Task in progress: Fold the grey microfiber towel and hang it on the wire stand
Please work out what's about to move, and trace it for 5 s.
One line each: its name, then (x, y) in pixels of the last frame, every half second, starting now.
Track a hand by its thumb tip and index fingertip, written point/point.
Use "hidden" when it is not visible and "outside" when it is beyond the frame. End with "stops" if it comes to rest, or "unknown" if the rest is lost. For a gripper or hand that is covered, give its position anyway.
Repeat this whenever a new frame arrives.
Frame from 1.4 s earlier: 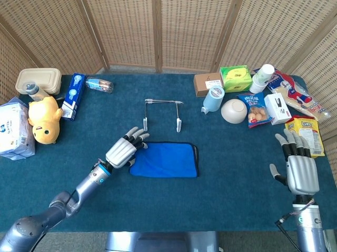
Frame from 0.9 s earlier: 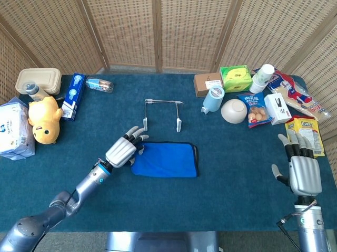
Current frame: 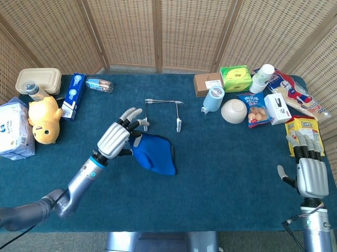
blue microfiber towel: (154, 153) (143, 125) (145, 109) (159, 102) (159, 100) (160, 102) (160, 105) (161, 110) stops
left robot hand: (135, 153)/(135, 146) (135, 128)/(131, 120) (139, 103)/(135, 97) (150, 93)/(145, 87) (153, 90)/(148, 84) (155, 92)/(151, 86) (157, 91)/(151, 75) (161, 92)/(157, 63) (159, 94)/(158, 68) (142, 105)/(143, 77) (101, 135)/(99, 107)
right robot hand: (280, 166)/(288, 137) (280, 168)/(289, 139) (285, 172)/(296, 143) (289, 174)/(301, 144) (293, 175)/(305, 145) (297, 176)/(310, 147) (299, 177)/(312, 147) (299, 176)/(312, 146) (299, 176)/(313, 146) (296, 171)/(309, 141) (286, 168)/(296, 138)

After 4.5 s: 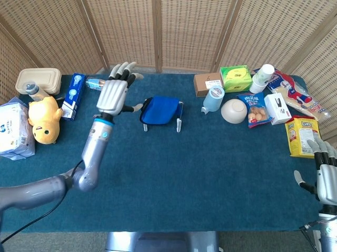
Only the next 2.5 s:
left robot hand: (142, 105)/(143, 77) (101, 135)/(99, 107) (59, 166)/(53, 138) (31, 186)/(21, 159) (20, 197)/(8, 170) (18, 202)/(6, 175)
right robot hand: (296, 171)/(309, 141) (286, 168)/(296, 138) (280, 169)/(287, 138) (280, 171)/(286, 140) (282, 174)/(288, 144) (281, 176)/(286, 145)

